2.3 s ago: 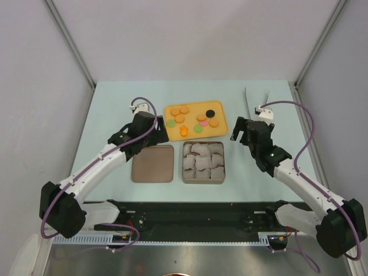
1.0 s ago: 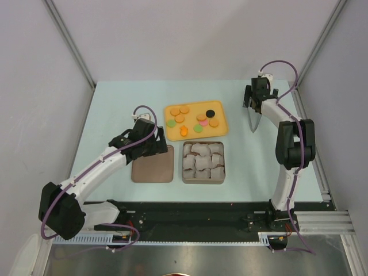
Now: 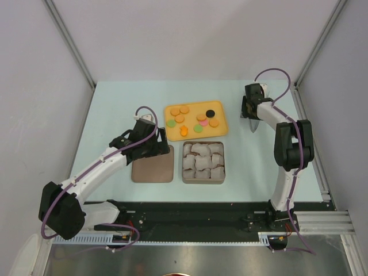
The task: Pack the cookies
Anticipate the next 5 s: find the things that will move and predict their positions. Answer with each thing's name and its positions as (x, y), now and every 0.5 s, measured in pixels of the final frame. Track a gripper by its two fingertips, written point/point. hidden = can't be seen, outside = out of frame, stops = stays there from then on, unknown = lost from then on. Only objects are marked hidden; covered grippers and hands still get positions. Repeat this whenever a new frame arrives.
metal tongs: (255, 108) (255, 108) (255, 109) (250, 120) (247, 135) (254, 139) (260, 140) (264, 141) stops
robot's left gripper: (150, 153)/(169, 149) (151, 153)/(170, 150) (151, 154)/(170, 150) (153, 154)/(171, 150) (155, 154)/(172, 151) (155, 153)/(172, 151) (155, 154)/(172, 151) (157, 155)/(174, 152) stops
robot's right gripper: (249, 117)/(264, 118) (250, 122)/(263, 124) (253, 126)/(257, 126) (250, 134)/(253, 135) (236, 155)/(240, 156) (233, 158)/(246, 159) (240, 145)/(255, 149) (246, 145)/(262, 156) (247, 142)/(260, 155) (253, 140)/(264, 153) (256, 142)/(263, 150)

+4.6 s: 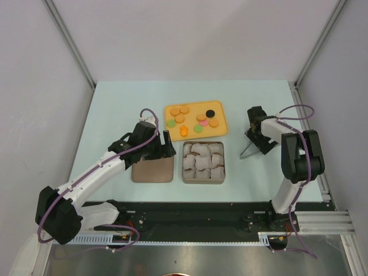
metal tongs: (264, 141) (263, 140) (260, 134) (243, 131) (229, 123) (218, 117) (213, 117) (212, 119) (211, 121) (208, 122) (207, 123)
robot's right gripper: (253, 140)/(264, 152) (257, 142)/(263, 149) (255, 143)/(257, 145) (243, 132)/(246, 133) (227, 131)/(230, 131) (214, 115)/(217, 115) (211, 123)/(215, 122) (210, 124)/(216, 123) (210, 126)/(217, 125) (207, 128)/(215, 126) (205, 127)/(214, 125)

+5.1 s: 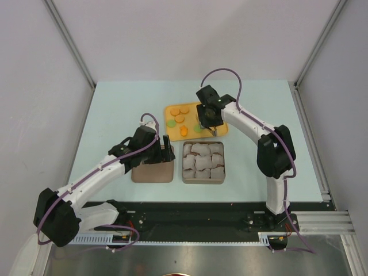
metal tongs: (206, 124) (206, 123) (208, 123) (209, 136) (214, 161) (210, 160) (209, 160) (209, 160) (209, 160) (213, 156) (218, 142)
round orange cookie: (201, 117) (202, 116) (204, 115) (202, 124) (206, 147) (203, 147) (202, 147) (202, 147) (201, 150) (200, 154) (200, 154)
robot's right gripper: (205, 127)/(214, 126) (206, 125)/(212, 124) (208, 123)/(213, 122) (208, 143)/(214, 142) (214, 164)/(220, 162) (209, 161)/(215, 160) (209, 160)/(215, 160) (207, 161)/(215, 160) (206, 162)/(216, 160) (206, 163)/(217, 162) (225, 137)/(236, 138)

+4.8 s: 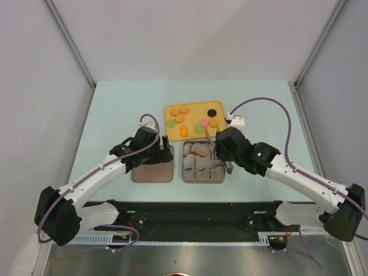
metal tongs: (219, 148) (216, 130) (215, 118) (215, 118) (217, 119) (215, 118) (214, 158) (214, 171) (213, 174) (214, 174) (211, 157)
round black cookie: (212, 113) (212, 113) hidden hidden (214, 113) (210, 104) (205, 141) (207, 154) (206, 156) hidden (204, 164)
robot's right gripper: (215, 151)/(225, 151) (221, 128)/(231, 129) (210, 118)/(220, 118) (213, 121)/(222, 121) (215, 124)/(222, 124) (214, 120)/(221, 119) (213, 159)/(221, 157) (213, 174)/(220, 172) (212, 176)/(220, 174) (209, 177)/(220, 174) (210, 159)/(221, 158)

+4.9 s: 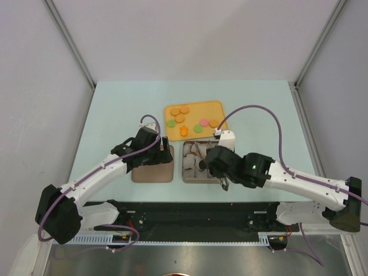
metal tongs: (212, 164) (209, 129) (201, 122) (192, 115) (192, 119) (195, 114) (201, 137) (204, 162) (201, 169) (200, 168) (203, 167)
round orange cookie: (185, 109) (185, 109) (185, 109) (185, 109) (186, 109) (189, 101) (192, 121) (193, 144) (191, 150) hidden hidden
robot's left gripper: (155, 160)/(172, 158) (151, 155)/(168, 152) (149, 155)/(167, 152) stops
robot's right gripper: (208, 167)/(220, 165) (206, 131)/(216, 131) (186, 115)/(196, 114) (189, 120)/(198, 118) (191, 124)/(199, 123) (193, 117)/(200, 116) (207, 137)/(214, 135) (204, 167)/(211, 164) (200, 172)/(207, 169) (198, 174)/(208, 169) (197, 170)/(208, 166)

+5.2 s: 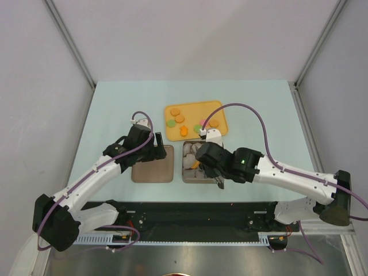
metal tongs: (208, 167) (216, 175) (209, 175) (205, 175) (204, 167) (226, 133) (223, 127) (220, 128) (219, 130) (220, 128) (221, 127)
round orange cookie: (195, 164) (195, 164) hidden hidden (189, 160) stops
round orange cookie: (213, 122) (213, 122) (213, 122) (213, 122) (213, 122) (213, 122) (213, 122) (214, 122) (215, 122) (216, 119) (216, 114)
robot's right gripper: (204, 169)/(211, 167) (217, 176)/(221, 175) (211, 180)/(214, 179) (205, 179)/(209, 178) (202, 173)/(205, 172) (223, 136)/(226, 136) (220, 129)/(227, 130) (216, 129)/(226, 129) (217, 133)/(225, 133) (220, 130)/(226, 130) (220, 130)/(227, 129)

